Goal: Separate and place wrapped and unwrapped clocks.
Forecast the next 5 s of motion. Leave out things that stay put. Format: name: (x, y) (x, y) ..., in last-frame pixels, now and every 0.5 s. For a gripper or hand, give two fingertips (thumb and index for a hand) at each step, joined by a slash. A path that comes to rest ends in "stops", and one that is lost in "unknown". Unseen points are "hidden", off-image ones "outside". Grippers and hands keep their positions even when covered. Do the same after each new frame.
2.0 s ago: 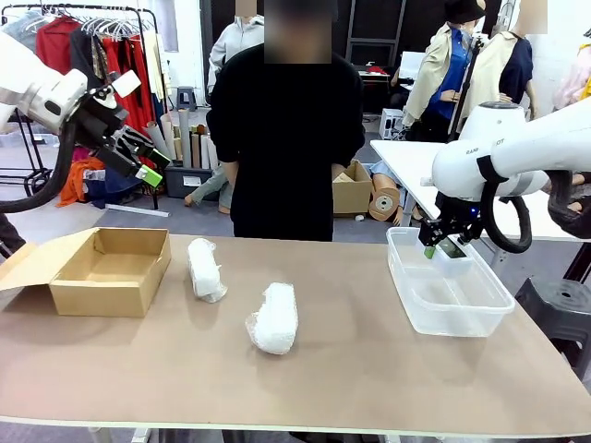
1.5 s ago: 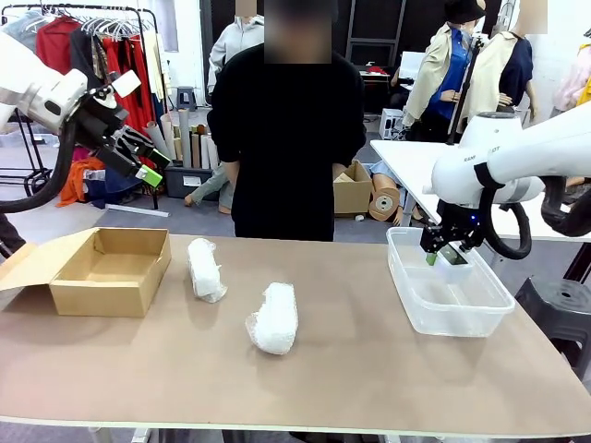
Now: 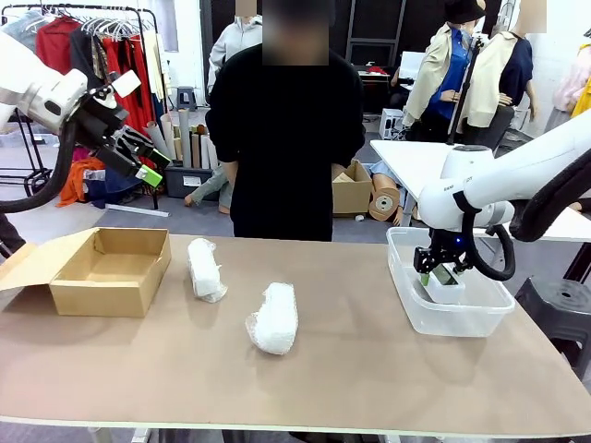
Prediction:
robot's right gripper: (452, 279)/(425, 280) (452, 281)/(425, 283) (453, 283)/(425, 285) (457, 282)/(423, 284) (461, 268)/(427, 270) (467, 247)/(433, 248) (466, 251)/(432, 252) (455, 241)/(424, 243) (423, 206)/(404, 211) (395, 173)/(395, 185) (400, 156)/(408, 172)

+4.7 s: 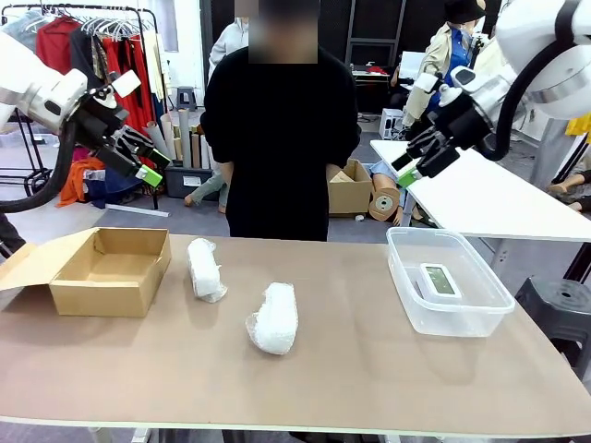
hand on the left: outside outside outside (234, 236)/(229, 244) (243, 241)/(234, 250) (248, 236)/(238, 246) (232, 215)/(218, 223) (226, 217)/(209, 229) (225, 222)/(209, 237) (226, 219)/(208, 235) (224, 221)/(204, 236)
robot's right gripper: (395, 168)/(400, 182) (400, 150)/(408, 164) (403, 154)/(411, 167) (408, 159)/(415, 171) stops

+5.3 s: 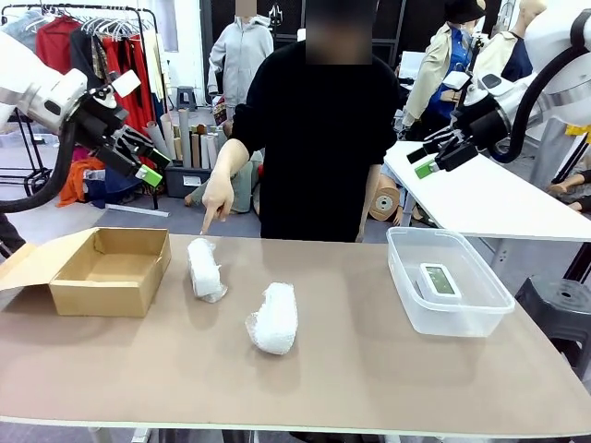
hand on the left: (223, 220)/(202, 234) (223, 218)/(207, 233) (225, 216)/(210, 231) (228, 211)/(212, 226) (227, 208)/(210, 221) (226, 206)/(209, 218) (226, 204)/(208, 216) (226, 205)/(209, 217) (226, 205)/(210, 218) (229, 204)/(213, 218) (231, 202)/(215, 216)
robot's left gripper: (159, 182)/(168, 164) (159, 182)/(168, 164) (159, 186)/(169, 171) (164, 184)/(170, 175) (170, 189)/(174, 179) (170, 189)/(174, 180) (185, 198)/(171, 192) (201, 220)/(163, 213) (209, 230)/(169, 226) (213, 231)/(174, 228) (214, 230)/(174, 228)

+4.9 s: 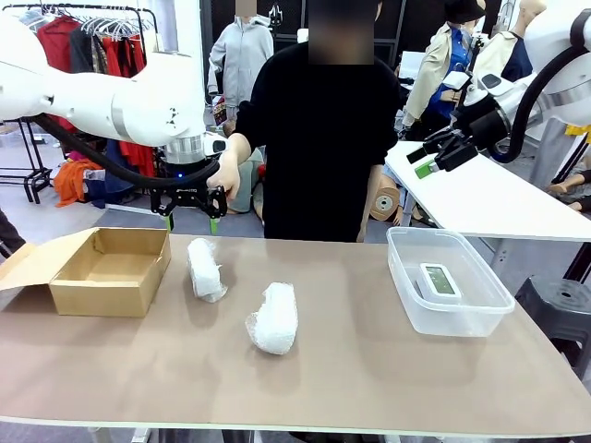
bubble-wrapped clock: (205, 270) (205, 270) (205, 270) (205, 270) (205, 270) (204, 270) (206, 267) (205, 254) (207, 224) (214, 185) (219, 154)
hand on the left: (231, 202)/(215, 216) (231, 204)/(216, 218) (231, 203)/(217, 217) (231, 203)/(217, 217) (246, 211)/(237, 221) (262, 218)/(256, 225) (267, 220)/(264, 225) outside outside outside outside
robot's left gripper: (213, 231)/(174, 228) (215, 237)/(177, 238) (218, 249)/(181, 253) (220, 253)/(184, 258) (219, 263)/(184, 269) (215, 269)/(190, 273) (214, 268)/(195, 271) (215, 257)/(195, 259) (211, 226)/(189, 225) (222, 179)/(200, 177) (237, 154)/(215, 150)

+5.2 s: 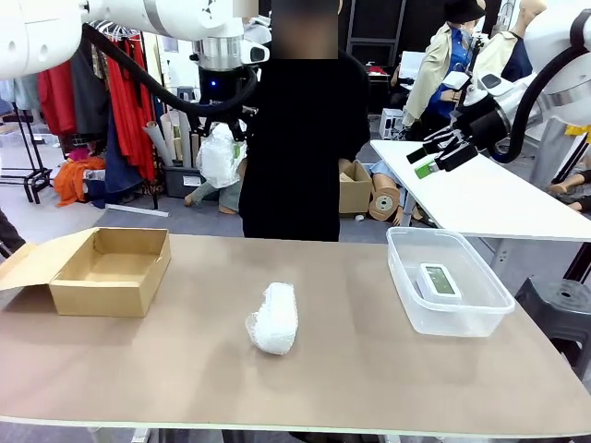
bubble-wrapped clock: (221, 154) (221, 154) (221, 154) (221, 154) (221, 154) (216, 155) (189, 164) (149, 195) (127, 211) (106, 226) (90, 240)
robot's left gripper: (237, 156)/(215, 153) (237, 156)/(215, 153) (237, 156)/(215, 153) (237, 156)/(215, 153) (237, 156)/(215, 153) (236, 156)/(214, 153) (203, 164)/(183, 160) (156, 205)/(134, 199) (117, 228)/(93, 224) (101, 239)/(75, 236) (104, 240)/(78, 237)

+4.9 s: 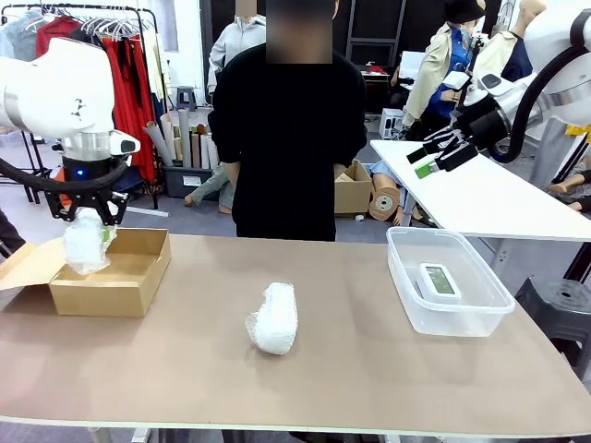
bubble-wrapped clock: (89, 239) (93, 244) (98, 250) (101, 254) (100, 258) (99, 261) stops
robot's left gripper: (103, 239)/(78, 236) (111, 245)/(87, 243) (116, 244)/(95, 242) (115, 252)/(94, 250) (113, 258)/(92, 256) (112, 263)/(91, 261) (113, 264)/(89, 262) (119, 261)/(81, 258) (117, 250)/(79, 247) stops

